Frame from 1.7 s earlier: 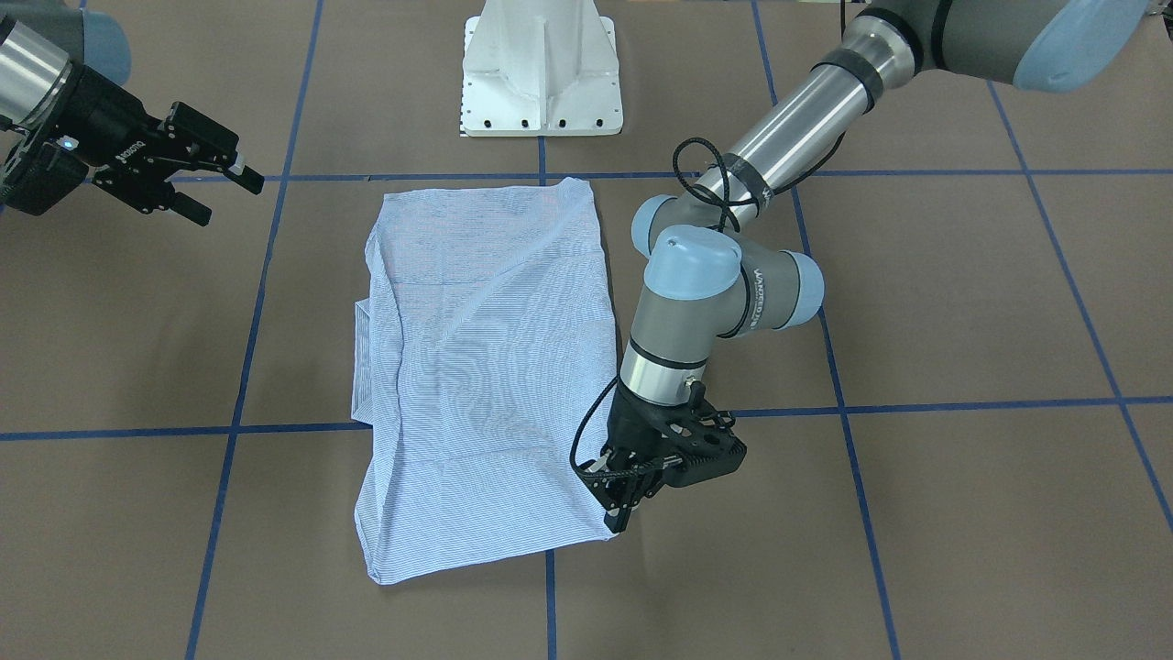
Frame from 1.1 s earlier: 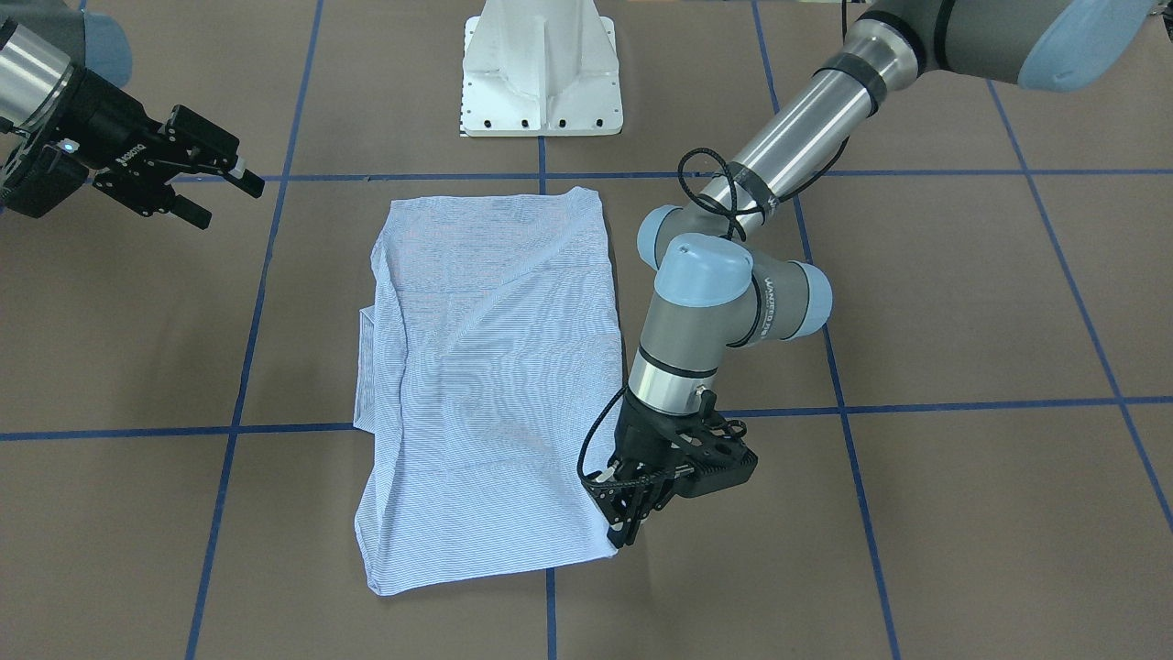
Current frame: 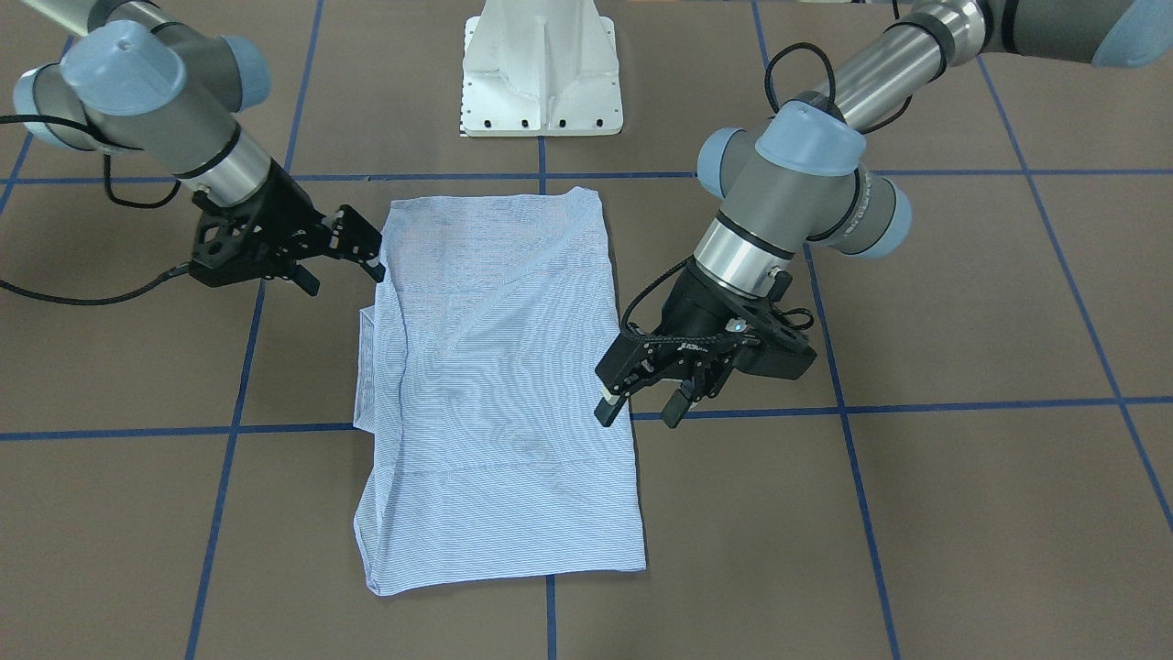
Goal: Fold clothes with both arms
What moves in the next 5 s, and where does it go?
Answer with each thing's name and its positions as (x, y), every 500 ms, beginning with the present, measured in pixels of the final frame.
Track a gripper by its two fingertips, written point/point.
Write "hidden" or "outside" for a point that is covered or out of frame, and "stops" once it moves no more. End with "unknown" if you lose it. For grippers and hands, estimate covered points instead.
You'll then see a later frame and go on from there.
robot's left gripper: (664, 425)/(603, 423) (668, 410)/(609, 405) (665, 407)/(605, 402) (662, 406)/(603, 400) (660, 404)/(600, 397) (660, 403)/(600, 397) (660, 403)/(601, 397) (658, 395)/(598, 389) (651, 298)/(594, 293) (625, 225)/(579, 230) (601, 190)/(561, 198)
robot's right gripper: (382, 278)/(321, 291) (421, 303)/(355, 314) (420, 315)/(356, 325) (414, 318)/(350, 327) (396, 324)/(330, 333) (367, 332)/(298, 341) (347, 329)/(276, 337) (357, 312)/(286, 322) (384, 242)/(313, 258) (407, 185)/(338, 201) (413, 168)/(345, 184)

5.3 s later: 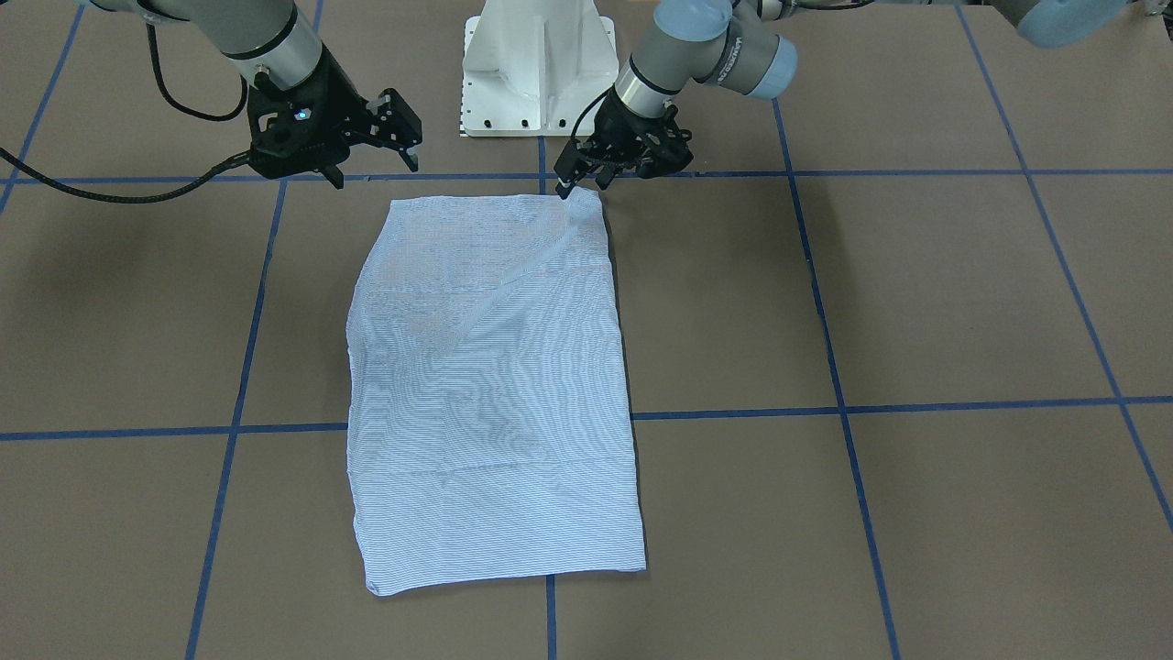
robot's left gripper: (597, 187)/(559, 195) (605, 206)/(571, 214) (606, 212)/(574, 221) (596, 213)/(575, 218) (587, 209)/(580, 210) (575, 187)/(574, 187) stops
robot's right gripper: (414, 168)/(346, 184) (414, 168)/(346, 184) (413, 170)/(345, 186) (412, 171)/(344, 186) (411, 172)/(343, 187) (424, 180)/(357, 186) (460, 188)/(397, 184) (444, 198)/(385, 189) (443, 210)/(390, 189) (446, 221)/(398, 196) (439, 226)/(393, 200)

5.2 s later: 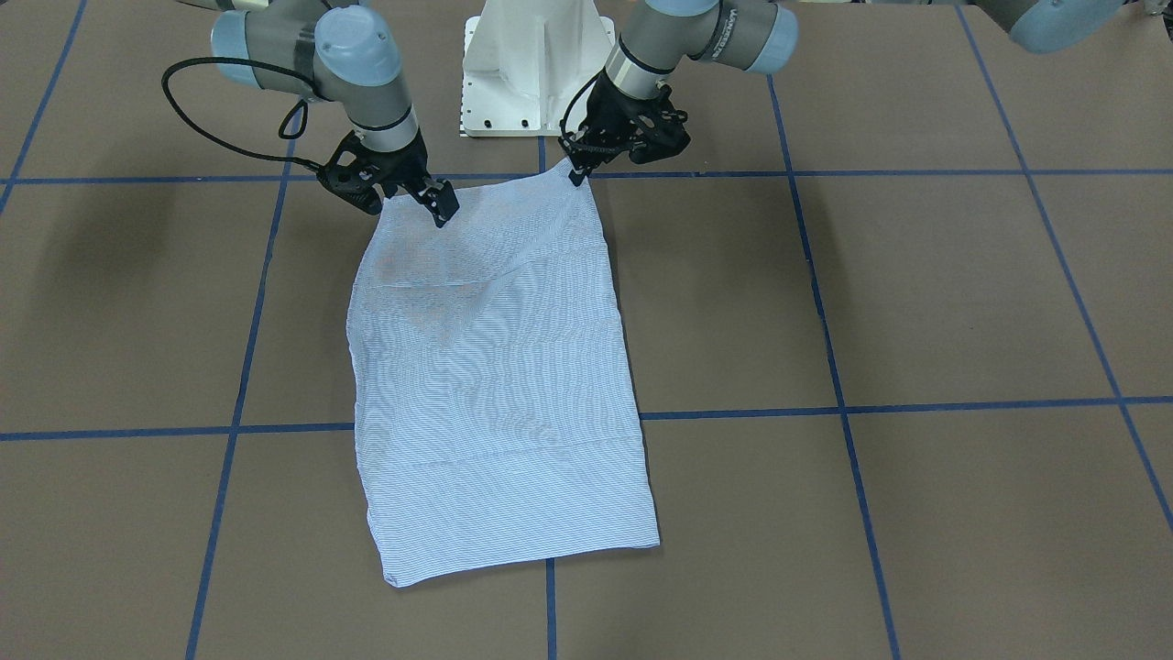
light blue striped garment: (495, 381) (495, 381) (495, 381) (495, 380) (494, 378) (492, 375) (492, 369) (497, 357) (502, 345) (508, 308) (515, 271)
robot's left gripper: (574, 183)/(574, 183) (574, 183)/(574, 183) (574, 184)/(574, 184) (574, 184)/(574, 184) (575, 184)/(574, 184) (575, 185)/(575, 185) (576, 186)/(575, 186) (574, 182)/(573, 182) (566, 145)/(566, 145) (566, 99)/(565, 99) (587, 64)/(587, 64)
robot's right gripper: (441, 224)/(395, 197) (446, 216)/(400, 190) (446, 214)/(399, 188) (444, 213)/(398, 187) (444, 209)/(407, 189) (436, 207)/(416, 196) (428, 205)/(424, 202) (428, 201)/(426, 200) (434, 178)/(431, 176) (456, 113)/(454, 112) (459, 80)/(457, 79)

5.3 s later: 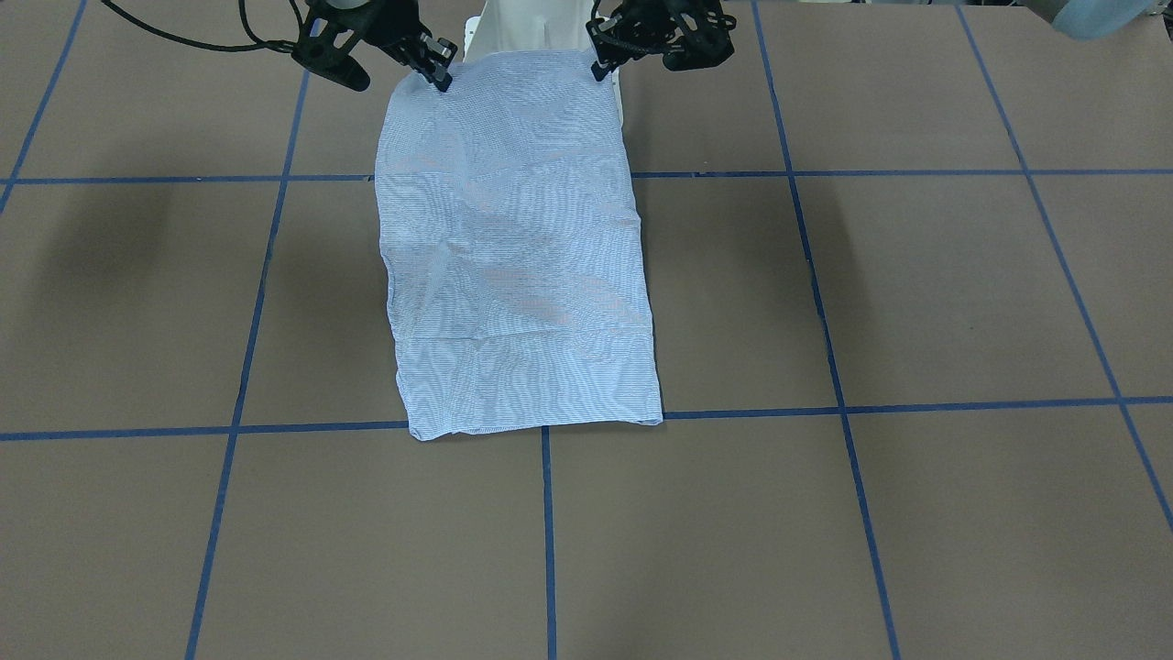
light blue striped garment: (519, 247) (525, 264) (528, 281) (529, 298) (530, 317) (530, 336) (532, 345) (533, 354) (532, 358) (530, 362) (528, 371)
robot's left gripper: (597, 78)/(597, 78) (618, 117)/(617, 117) (623, 164)/(622, 164) (626, 168)/(625, 168) (633, 236)/(632, 236) (634, 269)/(634, 269) (632, 295)/(632, 295) (637, 343)/(637, 344) (642, 384)/(641, 385) (647, 405)/(647, 405) (658, 401)/(631, 413)
robot's right gripper: (446, 87)/(444, 86) (453, 114)/(450, 113) (442, 148)/(440, 147) (449, 170)/(447, 168) (445, 211)/(443, 210) (453, 265)/(450, 263) (457, 316)/(454, 315) (466, 356)/(463, 354) (476, 400)/(473, 399) (476, 425)/(472, 423) (498, 436)/(455, 417)

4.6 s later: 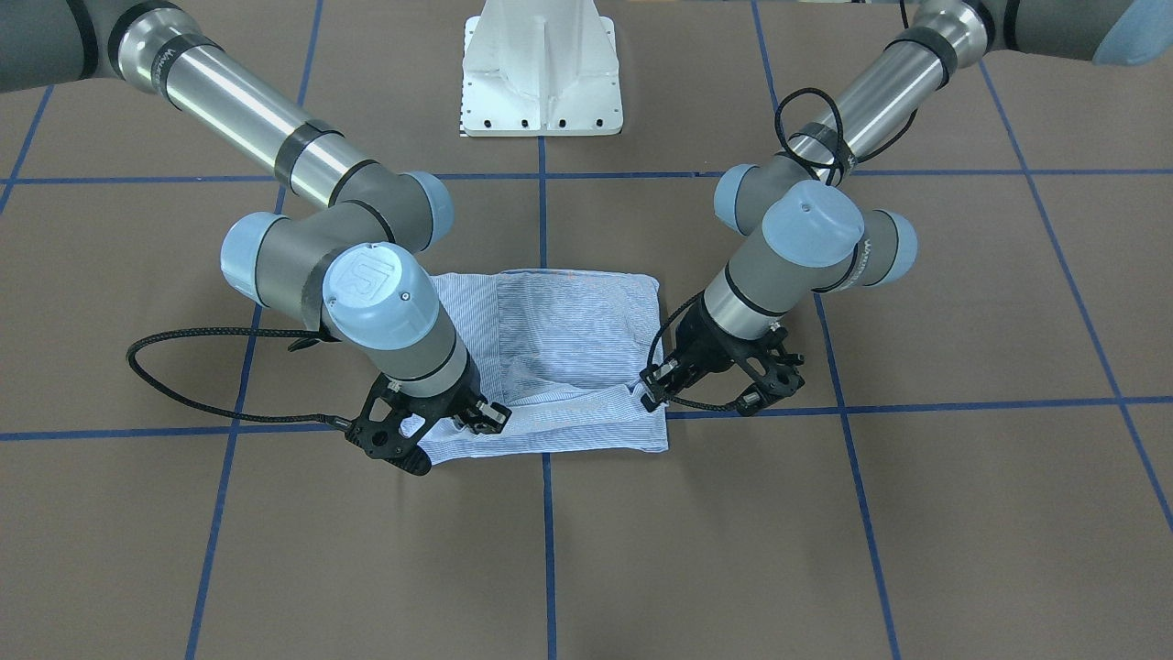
robot's left gripper: (647, 406)/(647, 406) (666, 402)/(633, 416) (734, 410)/(688, 435) (771, 411)/(723, 437) (778, 413)/(731, 440) (789, 418)/(743, 446) (803, 421)/(758, 450) (860, 400)/(811, 418) (979, 348)/(923, 351) (1158, 327)/(1077, 323) outside
robot's right gripper: (478, 427)/(470, 423) (502, 436)/(453, 414) (550, 394)/(485, 376) (582, 368)/(516, 367) (588, 406)/(520, 412) (578, 443)/(510, 453) (576, 469)/(506, 480) (563, 462)/(483, 475) (406, 408)/(310, 427) (175, 331)/(72, 348) outside

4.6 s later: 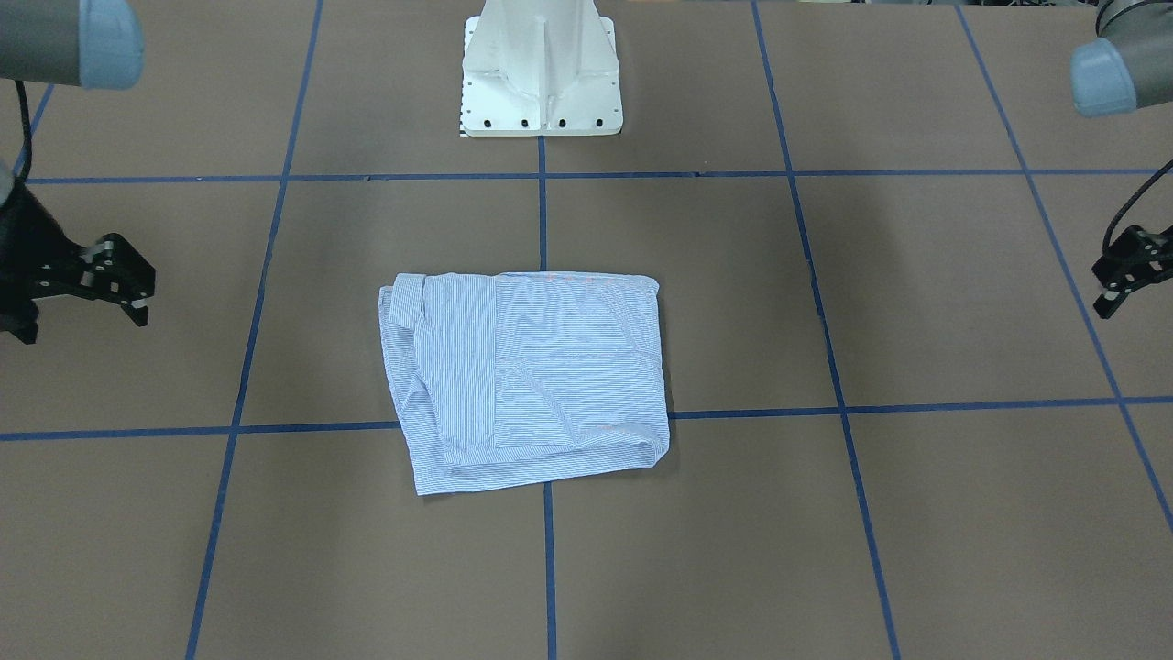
robot's left gripper: outside/(1099, 316) outside outside outside outside outside outside outside outside outside outside
robot's right gripper: (144, 321)/(41, 338) outside outside outside outside outside outside outside outside stops

